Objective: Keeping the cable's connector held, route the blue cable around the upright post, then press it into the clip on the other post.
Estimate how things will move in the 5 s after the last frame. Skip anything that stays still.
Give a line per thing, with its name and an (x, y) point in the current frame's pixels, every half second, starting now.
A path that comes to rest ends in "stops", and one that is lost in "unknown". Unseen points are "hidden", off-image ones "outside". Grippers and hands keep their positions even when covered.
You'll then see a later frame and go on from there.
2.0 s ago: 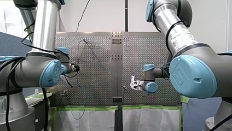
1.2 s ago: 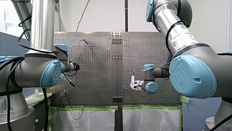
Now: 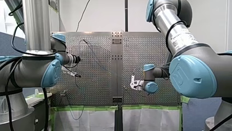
robot's left gripper: (79, 59) (78, 51) (78, 42) (76, 36) (76, 31) (76, 26) (76, 27) (78, 32) (78, 36) (78, 33) (78, 32)

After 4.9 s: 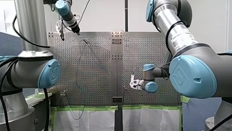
robot's left gripper: (79, 31) (77, 34) (75, 35) (75, 34) (76, 34) (79, 33) (79, 36) (82, 40) (80, 41) (79, 45) (76, 40)

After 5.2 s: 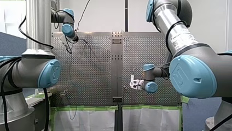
robot's left gripper: (76, 38) (78, 32) (79, 36) (78, 39) (79, 42) (80, 47) (79, 49) (79, 47) (79, 47) (80, 44) (79, 40)

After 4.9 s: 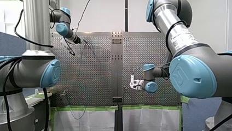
robot's left gripper: (79, 41) (79, 35) (81, 35) (81, 38) (81, 39) (77, 38) (76, 38) (77, 38) (87, 37) (95, 37) (101, 42)

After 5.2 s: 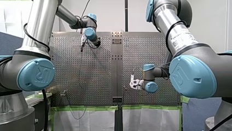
robot's left gripper: (100, 43) (96, 47) (96, 47) (97, 55) (98, 61) (102, 64) (106, 67) (112, 72) (119, 77) (120, 79) (122, 84)
robot's right gripper: (139, 83) (139, 83) (139, 83) (139, 83) (139, 83) (139, 83) (138, 83) (138, 84) (135, 86) stops

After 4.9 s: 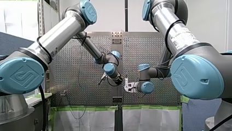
blue cable: (90, 77) (90, 78) (90, 78) (90, 78) (90, 80) (94, 94) (98, 109) (100, 112) stops
robot's left gripper: (121, 83) (120, 85) (119, 85) (119, 84) (119, 89) (120, 91) (120, 91) (122, 91) (122, 91) (121, 93) (120, 91)
robot's right gripper: (133, 86) (133, 87) (133, 87) (134, 91) (136, 94) (137, 93) (139, 92) (142, 91) (143, 92) (145, 92) (147, 92)

